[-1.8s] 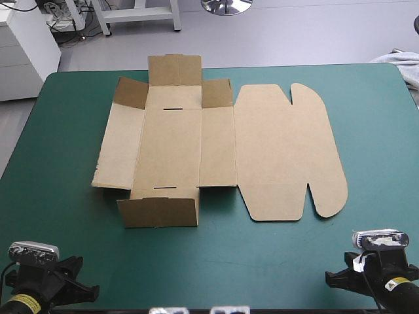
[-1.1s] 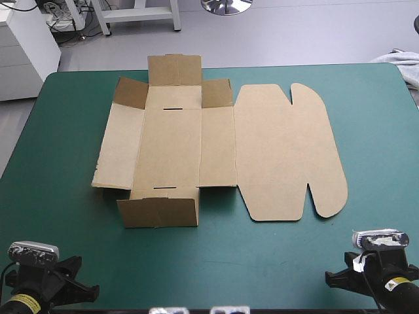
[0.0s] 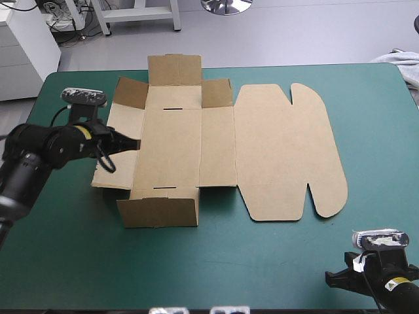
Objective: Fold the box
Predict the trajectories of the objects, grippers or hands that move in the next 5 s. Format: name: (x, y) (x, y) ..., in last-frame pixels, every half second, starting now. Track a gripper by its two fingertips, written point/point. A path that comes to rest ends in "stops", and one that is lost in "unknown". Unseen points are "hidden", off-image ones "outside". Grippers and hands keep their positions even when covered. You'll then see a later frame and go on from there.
brown cardboard box: (221, 144) (221, 144) (221, 144) (221, 144) (221, 144) (223, 144) (225, 148) (222, 168) (225, 186) (235, 203) (245, 217)
left gripper: (82, 133)/(116, 135) (81, 137)/(105, 141) (81, 141)/(93, 146) (80, 145)/(83, 152) (95, 158)/(107, 154) (121, 163)/(134, 157) (129, 156)/(133, 155) (129, 140)/(133, 142) (145, 115)/(149, 117) (174, 122)/(176, 125) (202, 131)/(203, 135)

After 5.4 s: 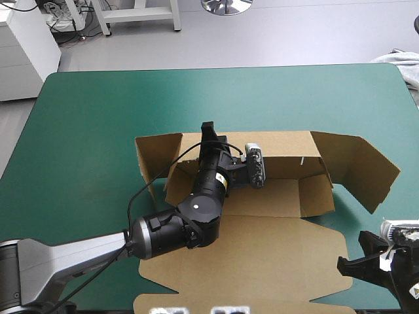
left gripper: (215, 135)/(215, 139) (218, 139)/(218, 143) (218, 139)/(218, 143) (218, 139)/(218, 143) (219, 139)/(219, 143) (216, 136)/(216, 140) (219, 135)/(219, 139) (225, 135)/(225, 139) (226, 133)/(226, 137) stops
right gripper: (361, 234)/(409, 234) (365, 178)/(403, 177) (358, 125)/(373, 123) (340, 124)/(345, 124) (341, 140)/(345, 140) (339, 158)/(343, 157) (332, 165)/(335, 163) (321, 170)/(324, 167) (313, 176)/(316, 173) (312, 180)/(315, 177) (306, 181)/(308, 177)

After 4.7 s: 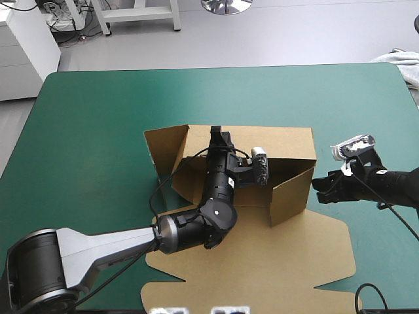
brown cardboard box: (247, 220) (247, 220) (249, 218) (250, 217) (250, 216) (250, 217) (250, 214) (250, 213) (242, 213) (235, 212) (233, 212)
left gripper: (225, 131)/(225, 135) (225, 131)/(225, 135) (228, 130)/(228, 134) (230, 129)/(230, 134) (231, 123)/(230, 141) (233, 120)/(231, 152) (251, 134)/(249, 167) (261, 144)/(266, 168) (160, 117)/(178, 129) (58, 89)/(91, 90) (20, 94)/(55, 92)
right gripper: (312, 183)/(314, 180) (303, 179)/(305, 175) (305, 161)/(307, 157) (308, 154)/(312, 151) (309, 154)/(313, 151) (310, 154)/(314, 151) (315, 152)/(319, 149) (318, 152)/(322, 149) (307, 149)/(311, 147) (296, 146)/(300, 144) (286, 141)/(290, 139)

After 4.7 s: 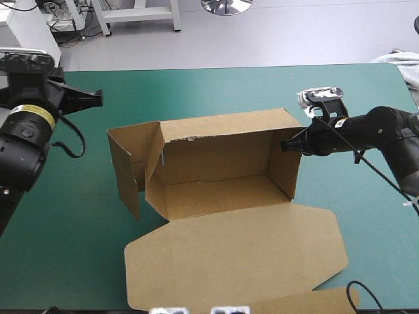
brown cardboard box: (232, 212) (233, 213) (235, 213) (231, 215) (230, 215) (230, 215) (230, 215) (232, 216) (232, 211) (228, 192) (225, 170)
left gripper: (23, 80)/(60, 77) (18, 101)/(52, 101) (13, 121)/(45, 124) (16, 125)/(47, 128) (17, 127)/(49, 131) (19, 131)/(50, 135) (20, 134)/(51, 138) (20, 134)/(51, 138) (28, 135)/(52, 138) (55, 127)/(62, 131) (91, 105)/(92, 109)
right gripper: (292, 145)/(296, 143) (283, 139)/(287, 137) (274, 132)/(278, 132) (262, 134)/(268, 132) (268, 118)/(286, 115) (278, 92)/(297, 89) (274, 117)/(292, 114) (268, 142)/(281, 138) (268, 146)/(273, 144) (275, 125)/(279, 124) (287, 102)/(291, 100)

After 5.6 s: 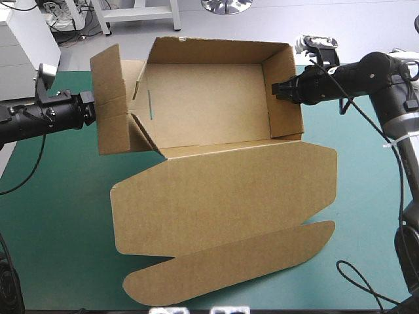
brown cardboard box: (217, 166) (214, 162) (205, 175) (203, 170) (196, 175) (187, 187) (184, 198) (190, 209) (199, 220) (205, 228) (206, 227)
left gripper: (117, 103)/(118, 107) (114, 101)/(115, 105) (121, 103)/(122, 107) (122, 104)/(123, 108) (122, 105)/(123, 109) (121, 130)/(123, 134) (109, 143)/(113, 145) (119, 153)/(123, 154) (133, 162)/(138, 162) (145, 168)/(152, 168) (147, 165)/(158, 165)
right gripper: (278, 97)/(282, 96) (272, 94)/(276, 93) (254, 98)/(258, 97) (252, 96)/(257, 95) (243, 102)/(247, 101) (225, 113)/(230, 112) (224, 126)/(228, 124) (234, 139)/(239, 138) (247, 152)/(251, 151) (256, 163)/(261, 162) (257, 164)/(265, 163)

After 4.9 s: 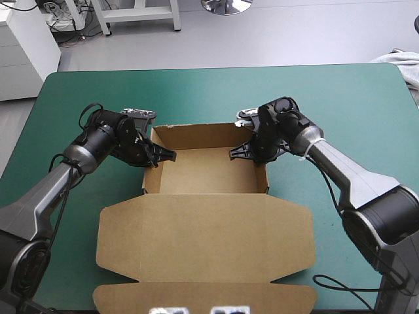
brown cardboard box: (206, 227) (208, 226) (212, 224) (212, 224) (212, 224) (212, 224) (217, 214) (230, 191) (275, 161) (341, 177) (355, 196)
left gripper: (146, 166)/(156, 166) (148, 164)/(162, 165) (148, 151)/(165, 152) (120, 118)/(144, 119) (66, 118)/(100, 118) (29, 184)/(76, 185) (26, 238)/(74, 238) (32, 251)/(77, 253) (35, 258)/(79, 262) stops
right gripper: (257, 164)/(262, 163) (257, 165)/(273, 162) (257, 144)/(278, 140) (263, 119)/(285, 115) (274, 114)/(297, 112) (270, 135)/(291, 135) (269, 143)/(284, 143) (284, 122)/(293, 122) (339, 101)/(344, 101) outside outside

